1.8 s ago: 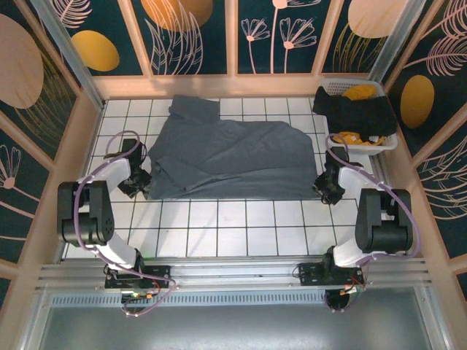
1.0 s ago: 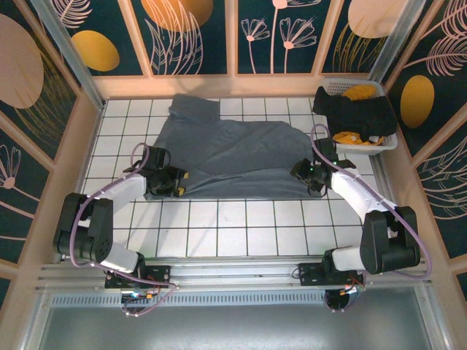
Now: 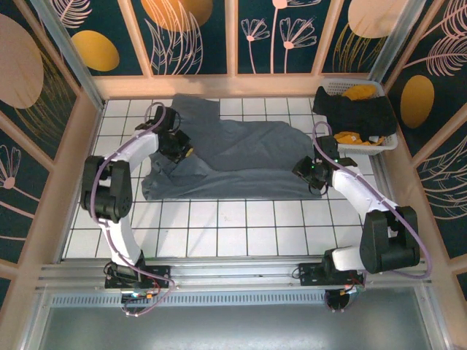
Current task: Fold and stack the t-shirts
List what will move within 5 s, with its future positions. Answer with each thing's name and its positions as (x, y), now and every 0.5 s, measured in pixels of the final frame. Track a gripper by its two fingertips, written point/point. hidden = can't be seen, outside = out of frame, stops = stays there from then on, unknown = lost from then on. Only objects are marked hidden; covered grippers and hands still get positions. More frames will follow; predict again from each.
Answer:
robot's left gripper: (190, 152)/(190, 152) (196, 147)/(197, 147) (206, 152)/(207, 152) (208, 145)/(209, 144) (192, 133)/(205, 130) (163, 150)/(175, 147) (165, 154)/(174, 153) (170, 151)/(170, 151) (170, 136)/(171, 135) (173, 129)/(173, 129) (156, 144)/(168, 142)
robot's right gripper: (297, 172)/(305, 179) (298, 173)/(306, 180) (297, 174)/(305, 181) (297, 174)/(305, 181) (296, 175)/(304, 181) (274, 165)/(282, 169) (272, 166)/(281, 170) (272, 166)/(280, 170) (272, 166)/(280, 171) (272, 167)/(281, 171) (292, 170)/(299, 175)

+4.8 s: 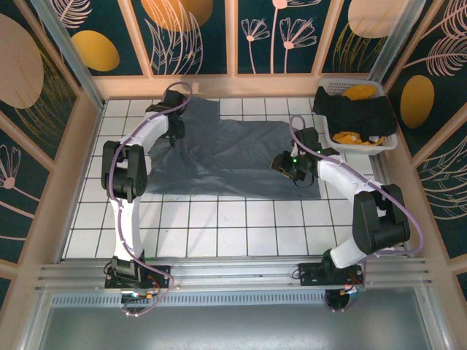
gray-blue t-shirt: (228, 155) (228, 155) (228, 155) (228, 155) (228, 155) (229, 155) (230, 155) (229, 155) (228, 156) (228, 158) (226, 165)
robot's left gripper: (164, 135)/(175, 134) (139, 179)/(150, 172) (141, 200)/(150, 191) (137, 189)/(145, 184) (135, 185)/(144, 177) (142, 193)/(150, 188) (145, 187)/(145, 187) (144, 186)/(145, 186) (145, 185)/(145, 185) (142, 188)/(142, 188) (141, 210)/(142, 210)
robot's right gripper: (274, 168)/(282, 172) (315, 181)/(321, 187) (322, 188)/(327, 196) (318, 190)/(323, 198) (316, 190)/(321, 198) (316, 190)/(321, 198) (316, 191)/(321, 198) (308, 190)/(315, 197) (310, 195)/(317, 202) (313, 197)/(313, 197) (315, 210)/(315, 210)

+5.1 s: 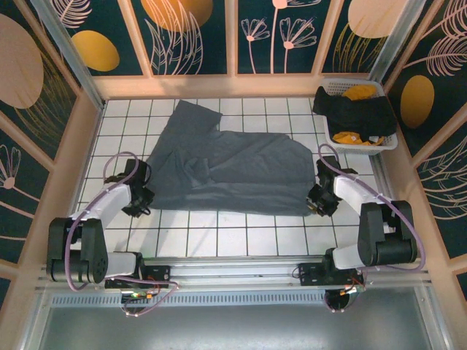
gray-blue t-shirt: (225, 167) (225, 168) (225, 168) (225, 168) (225, 168) (225, 168) (225, 168) (222, 168) (206, 170) (200, 171) (200, 171)
robot's left gripper: (138, 211)/(143, 205) (184, 143)/(193, 138) (200, 159)/(210, 158) (202, 162)/(210, 162) (208, 162)/(208, 162) (214, 160)/(214, 160) (199, 150)/(209, 150) (161, 159)/(169, 155) (134, 164)/(141, 158) (133, 112)/(138, 104) (143, 110)/(148, 102)
robot's right gripper: (313, 208)/(317, 211) (286, 154)/(295, 159) (279, 150)/(288, 155) (279, 151)/(288, 156) (280, 155)/(288, 160) (280, 156)/(288, 161) (288, 158)/(295, 163) (277, 160)/(284, 164) (255, 164)/(262, 168) (267, 139)/(275, 143) (269, 137)/(277, 142)

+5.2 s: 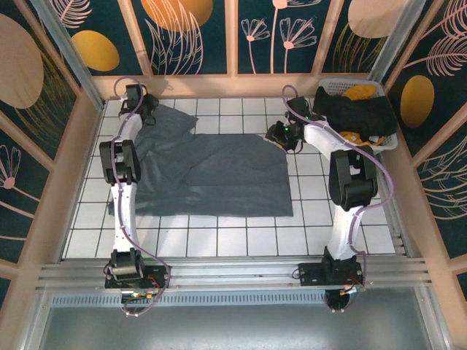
robot's left gripper: (147, 109)/(152, 102) (155, 115)/(161, 108) (155, 119)/(156, 119) (149, 105)/(149, 105) (151, 118)/(152, 118) (150, 115)/(150, 114) (146, 129)/(146, 129) (145, 127)/(146, 127) (145, 124)/(146, 124) (145, 125)/(145, 125) (142, 148)/(143, 148)
robot's right gripper: (269, 138)/(277, 143) (270, 137)/(278, 142) (274, 132)/(281, 137) (273, 137)/(281, 140) (264, 139)/(271, 140) (266, 142)/(267, 142) (264, 146)/(266, 146) (269, 146)/(278, 146) (270, 145)/(270, 145) (269, 144)/(269, 144) (252, 176)/(255, 175)

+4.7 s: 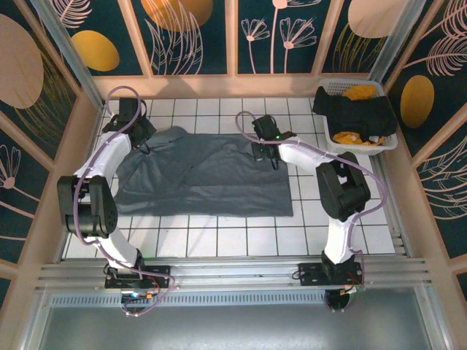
gray-blue t-shirt: (201, 175) (201, 176) (200, 178) (199, 179) (199, 179) (199, 179) (200, 179) (202, 180) (203, 180) (204, 184) (204, 185)
robot's left gripper: (144, 134)/(144, 133) (142, 149)/(142, 149) (142, 148)/(142, 148) (142, 148)/(143, 147) (143, 147)/(143, 147) (143, 137)/(144, 137) (147, 105)/(147, 105) (142, 116)/(143, 115) (123, 148)/(124, 147) (117, 176)/(117, 176) (111, 178)/(112, 178)
robot's right gripper: (263, 150)/(264, 150) (254, 167)/(261, 165) (255, 165)/(264, 165) (250, 163)/(258, 164) (251, 165)/(256, 165) (260, 159)/(260, 159) (280, 126)/(280, 126) (279, 129)/(279, 129) (284, 146)/(284, 146) (286, 164)/(286, 165) (286, 165)/(286, 165)

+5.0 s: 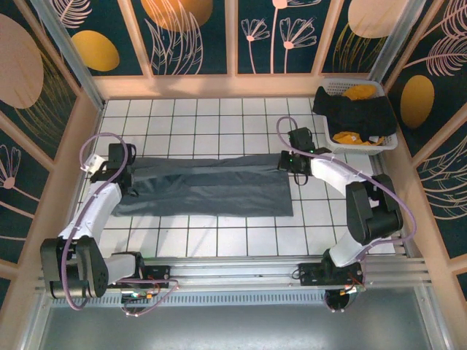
gray-blue t-shirt: (204, 185) (204, 186) (204, 187) (204, 187) (204, 187) (204, 187) (204, 187) (208, 184) (215, 176) (218, 170) (218, 169)
robot's left gripper: (111, 178)/(112, 178) (113, 182)/(113, 182) (116, 191)/(116, 191) (119, 194)/(119, 194) (112, 159)/(122, 145) (120, 162)/(132, 152) (125, 159)/(130, 155) (127, 156)/(128, 156) (131, 147)/(131, 147) (128, 145)/(135, 137) (161, 142)/(169, 138)
robot's right gripper: (286, 164)/(286, 164) (289, 170)/(289, 170) (291, 175)/(291, 175) (291, 178)/(293, 178) (284, 155)/(293, 159) (281, 156)/(290, 160) (284, 158)/(289, 160) (287, 158)/(287, 158) (299, 145)/(299, 145) (297, 139)/(304, 142) (257, 136)/(267, 140)

